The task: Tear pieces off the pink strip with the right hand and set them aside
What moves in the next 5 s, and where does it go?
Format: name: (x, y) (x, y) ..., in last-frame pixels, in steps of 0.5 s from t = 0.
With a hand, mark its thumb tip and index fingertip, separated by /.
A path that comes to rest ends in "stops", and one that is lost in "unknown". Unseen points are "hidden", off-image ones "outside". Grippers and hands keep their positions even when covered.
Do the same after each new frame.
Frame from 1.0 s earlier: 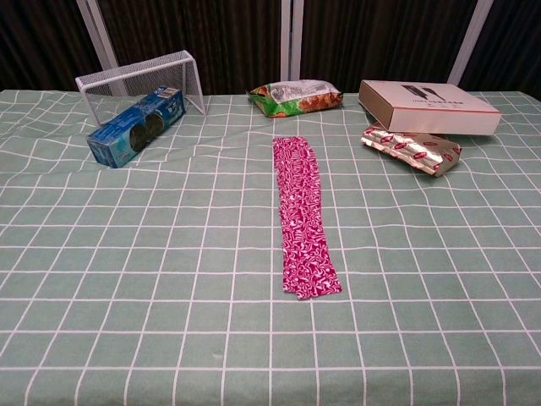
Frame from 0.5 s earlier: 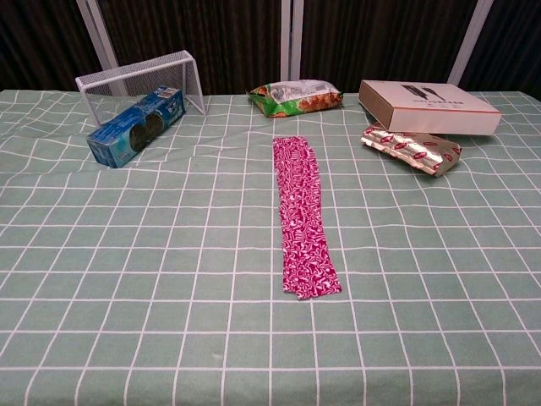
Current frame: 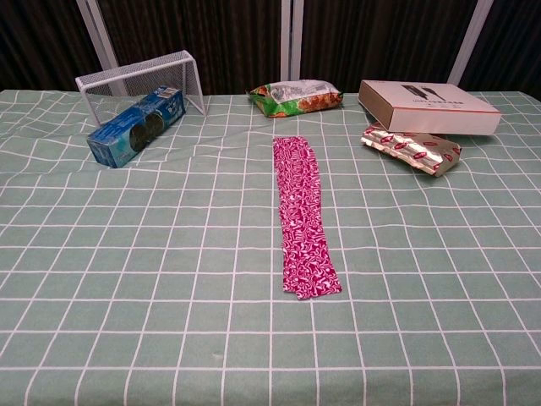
pink patterned card: (313, 267) (313, 267) (313, 267) (313, 267) (313, 267) (313, 267) (320, 262) (357, 240) (403, 231) stops
right robot hand: outside (539, 195)/(464, 136) (453, 290)/(371, 248) (420, 299)/(332, 241) (389, 298)/(306, 240) (385, 305)/(305, 248) (412, 306)/(333, 252) (455, 295)/(377, 243) (495, 279)/(417, 228) (464, 275)/(380, 219) (398, 301)/(321, 250)

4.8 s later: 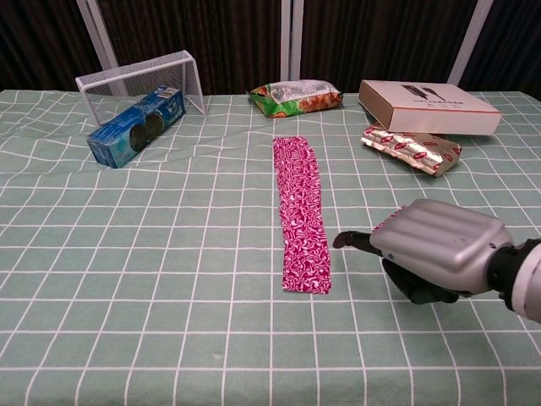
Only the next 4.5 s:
pink patterned card: (404, 231) (404, 231) (404, 231) (404, 231) (413, 232) stops
pink patterned card: (306, 265) (300, 263) (336, 267) (391, 266) (422, 274) (434, 277) (434, 277) (446, 289) (466, 303) (474, 307)
right robot hand: (416, 299)/(335, 245) (372, 304)/(300, 256) (414, 314)/(336, 261) (475, 317)/(390, 260) (522, 326)/(458, 267) (534, 320)/(455, 256) (515, 320)/(424, 257) (524, 341)/(428, 275) (539, 342)/(445, 273) outside

